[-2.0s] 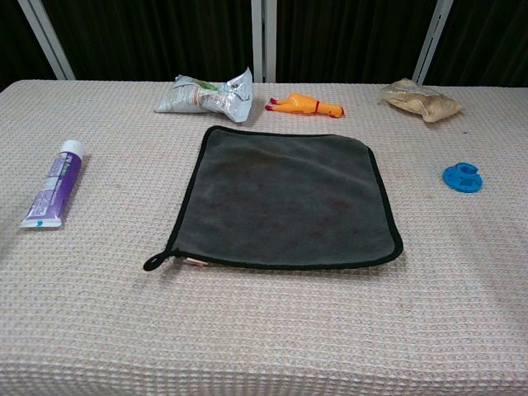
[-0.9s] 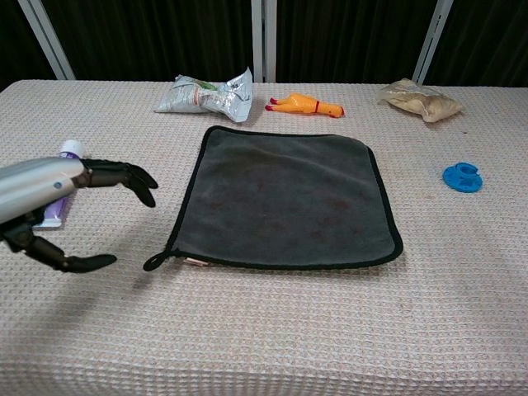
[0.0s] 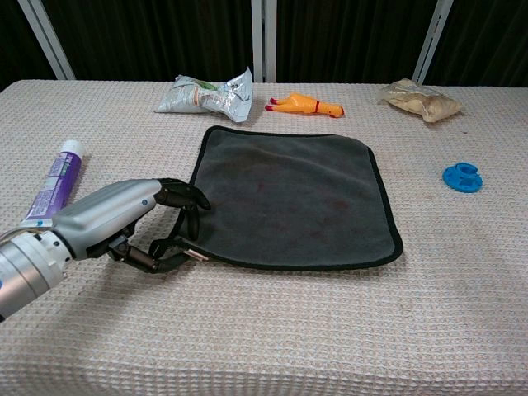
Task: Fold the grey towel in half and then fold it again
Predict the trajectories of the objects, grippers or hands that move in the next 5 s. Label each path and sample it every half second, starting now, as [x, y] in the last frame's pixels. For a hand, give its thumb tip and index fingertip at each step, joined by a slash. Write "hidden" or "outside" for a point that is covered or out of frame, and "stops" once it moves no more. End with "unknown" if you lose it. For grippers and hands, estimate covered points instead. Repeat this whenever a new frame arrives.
grey and green towel: [286, 200] [289, 203] [288, 203] [286, 204] [278, 206] [260, 230] [250, 227] [250, 219] [250, 212] [250, 207] [251, 205]
left robot hand: [190, 254]/[194, 238] [198, 249]/[199, 236] [197, 248]/[198, 235] [191, 246]/[191, 234] [165, 244]/[162, 235] [116, 258]/[110, 245] [129, 230]/[121, 214] [145, 190]/[137, 175] [156, 173]/[147, 161] [162, 168]/[152, 158] [152, 163]/[142, 154]
right robot hand: outside [526, 190]/[512, 129] [430, 255]/[404, 225] [389, 266]/[374, 257] [385, 273]/[376, 268] [398, 290]/[386, 279] [373, 258]/[361, 253] [361, 213]/[354, 200] [348, 195]/[342, 182] [343, 189]/[337, 177] [339, 185]/[334, 173]

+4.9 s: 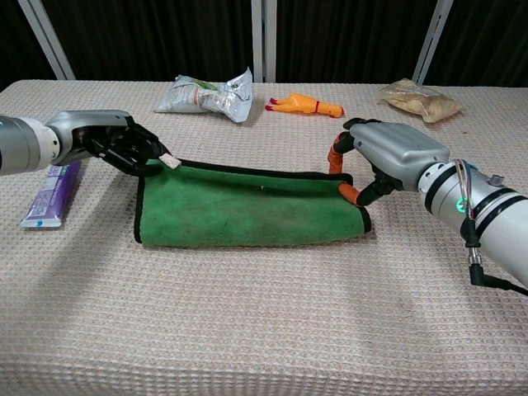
grey and green towel: [250, 205] [254, 205] [255, 204] [256, 204] [256, 204] [256, 204] [257, 203] [305, 191] [300, 193] [272, 196] [260, 199]
left robot hand: [162, 168]/[152, 158] [111, 140]/[102, 134] [33, 134]/[25, 112] outside outside outside outside outside outside outside outside
right robot hand: [340, 186]/[335, 174] [335, 179]/[329, 167] [346, 175]/[318, 115] [369, 188]/[338, 153] [373, 201]/[339, 175] [362, 206]/[330, 188] [357, 196]/[338, 191] [401, 156]/[380, 154] [343, 147]/[328, 149] [252, 163]/[232, 166] [216, 186]/[201, 188]

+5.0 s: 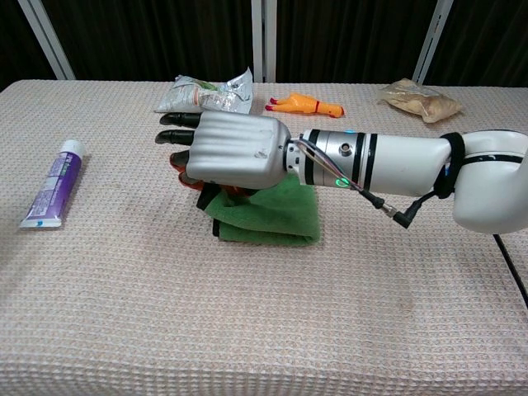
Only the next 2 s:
right robot hand: [216, 186]/[201, 188] [228, 183]/[155, 157] outside outside outside

